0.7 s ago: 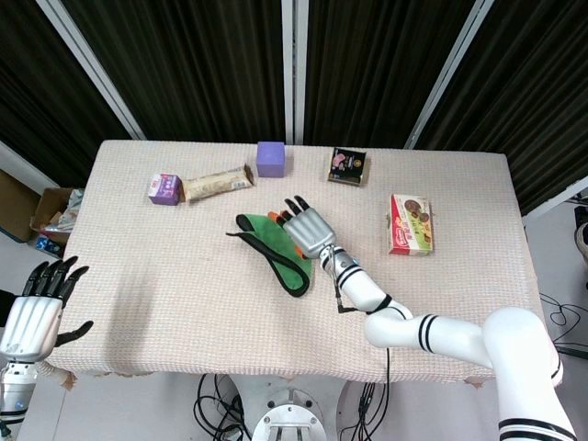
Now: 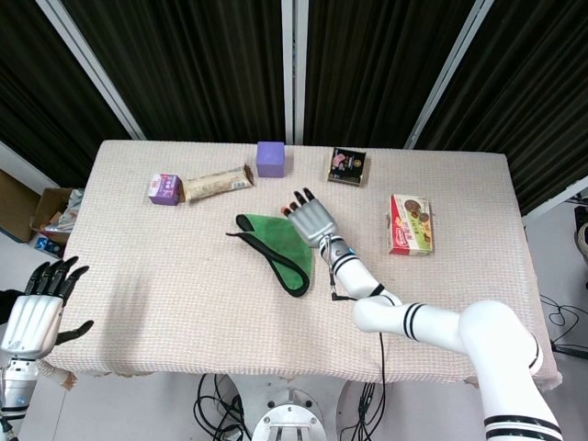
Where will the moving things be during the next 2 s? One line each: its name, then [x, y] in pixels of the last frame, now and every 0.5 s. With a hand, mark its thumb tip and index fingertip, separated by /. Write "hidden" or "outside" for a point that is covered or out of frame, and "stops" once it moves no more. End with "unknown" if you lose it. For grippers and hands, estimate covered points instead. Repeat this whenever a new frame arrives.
right robot hand: [301, 232]/[283, 211] [300, 226]/[289, 209] [300, 221]/[295, 205] [304, 218]/[304, 200] [304, 222]/[289, 191]

